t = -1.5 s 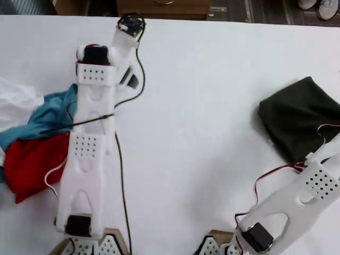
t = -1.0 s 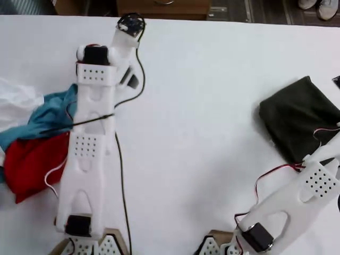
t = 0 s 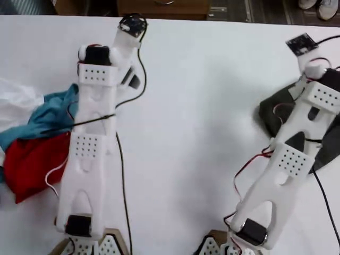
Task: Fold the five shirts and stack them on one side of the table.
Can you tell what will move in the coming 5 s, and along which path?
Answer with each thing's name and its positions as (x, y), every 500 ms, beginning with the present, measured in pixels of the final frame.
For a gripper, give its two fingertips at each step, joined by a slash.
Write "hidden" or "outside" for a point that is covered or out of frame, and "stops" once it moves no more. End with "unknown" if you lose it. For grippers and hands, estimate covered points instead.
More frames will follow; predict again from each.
folded dark green shirt: (305, 123) (305, 123) (304, 124) (303, 123) (301, 119) (298, 116) (296, 113) (296, 113) (296, 113) (296, 113) (294, 115)
right gripper: (297, 108)/(302, 107) (287, 111)/(292, 110) (276, 113)/(281, 112) (268, 114)/(273, 113) (266, 109)/(272, 107) (265, 104)/(270, 102) (268, 102)/(274, 100) (290, 115)/(295, 114) (312, 127)/(317, 127) (319, 132)/(324, 133) (319, 133)/(324, 134)

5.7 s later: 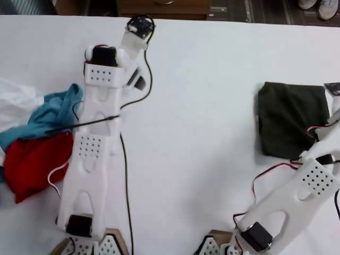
white shirt with black lettering: (11, 108) (11, 108) (11, 108) (11, 108) (11, 108) (12, 109) (14, 109) (38, 110) (76, 114) (107, 118) (105, 127)
left gripper: (115, 100)/(110, 98) (114, 99)/(108, 97) (107, 96)/(101, 93) (58, 85)/(45, 83) outside outside (17, 106)/(12, 108) (43, 107)/(37, 108) (86, 109)/(80, 107) (115, 114)/(109, 111) (103, 130)/(93, 125)
right gripper: (322, 141)/(327, 142) (316, 116)/(321, 116) (303, 107)/(308, 107) (296, 84)/(302, 83) (281, 124)/(287, 122) (279, 157)/(286, 155) (277, 162)/(283, 159) (284, 164)/(290, 162) (297, 167)/(302, 166) (305, 169)/(310, 169) (293, 167)/(299, 166)

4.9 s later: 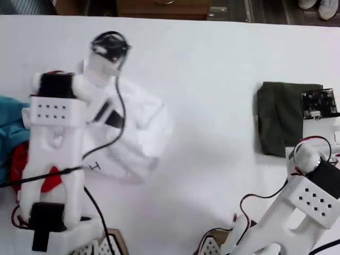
red shirt: (39, 165) (39, 165) (39, 165) (38, 165) (25, 169) stops
left gripper: (97, 130)/(90, 127) (127, 130)/(106, 118) (33, 138)/(11, 141) (36, 173)/(19, 167) outside outside outside (11, 176)/(3, 173) (26, 160)/(14, 158) (42, 144)/(25, 144) (39, 149)/(22, 148)
right gripper: (296, 167)/(302, 166) (278, 168)/(284, 166) (217, 155)/(224, 150) (177, 143)/(185, 135) (176, 143)/(185, 135) (168, 148)/(178, 136) (135, 163)/(145, 144) (125, 169)/(135, 151) (175, 153)/(184, 141) (225, 138)/(232, 131) (227, 130)/(233, 125)

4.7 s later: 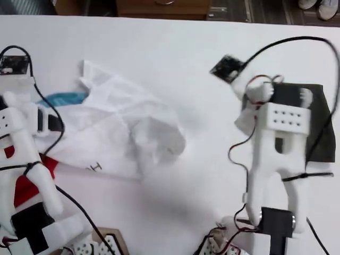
white shirt with black lettering: (110, 126) (109, 124) (108, 122) (134, 120) (156, 121) (160, 123) (161, 127) stops
left gripper: (48, 138)/(29, 138) (33, 156)/(18, 155) (19, 173)/(6, 171) (25, 166)/(10, 165) (75, 150)/(59, 144) (121, 143)/(108, 132) (146, 137)/(137, 122) (150, 127)/(143, 111) (151, 129)/(145, 113) (152, 135)/(147, 117) (149, 140)/(146, 123)
right gripper: (245, 132)/(252, 127) (215, 128)/(221, 124) (184, 125)/(189, 121) (201, 115)/(206, 111) (230, 114)/(235, 110) (249, 124)/(254, 121) (256, 140)/(262, 137) (256, 144)/(261, 141) stops

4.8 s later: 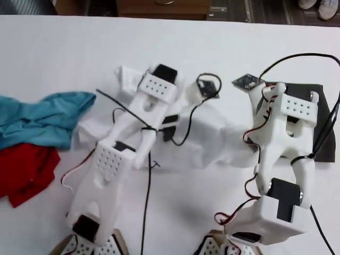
left gripper: (153, 138)/(149, 120) (143, 145)/(141, 127) (133, 152)/(134, 134) (140, 142)/(140, 129) (146, 135)/(146, 126) (146, 138)/(146, 125) (145, 138)/(148, 123) (150, 129)/(152, 120) (152, 134)/(154, 124) (144, 137)/(147, 121) (136, 137)/(138, 118)
right gripper: (256, 144)/(261, 141) (256, 144)/(261, 141) (256, 144)/(261, 141) (256, 144)/(261, 141) (256, 144)/(261, 141) (256, 144)/(261, 141) (256, 146)/(261, 143) (255, 152)/(260, 149) stops

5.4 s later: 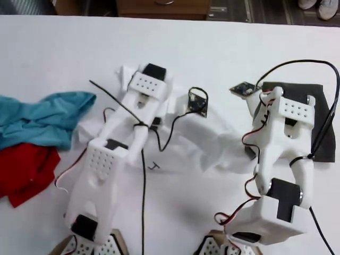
white shirt with black lettering: (161, 130) (159, 125) (158, 116) (155, 120) (153, 123) (150, 126) (152, 132) (151, 133) (151, 134) (155, 135) (153, 126)
left gripper: (138, 126)/(139, 121) (135, 114)/(135, 109) (114, 130)/(112, 125) (107, 133)/(104, 129) (99, 137)/(96, 133) (91, 140)/(88, 137) (82, 132)/(77, 130) (78, 127)/(73, 126) stops
right gripper: (254, 155)/(259, 151) (255, 148)/(260, 145) (253, 146)/(258, 142) (242, 155)/(250, 150) (231, 164)/(241, 157) (220, 173)/(232, 165) (223, 156)/(237, 144) (193, 173)/(206, 156) (186, 179)/(193, 169) (195, 172)/(200, 167) (201, 143)/(206, 139)

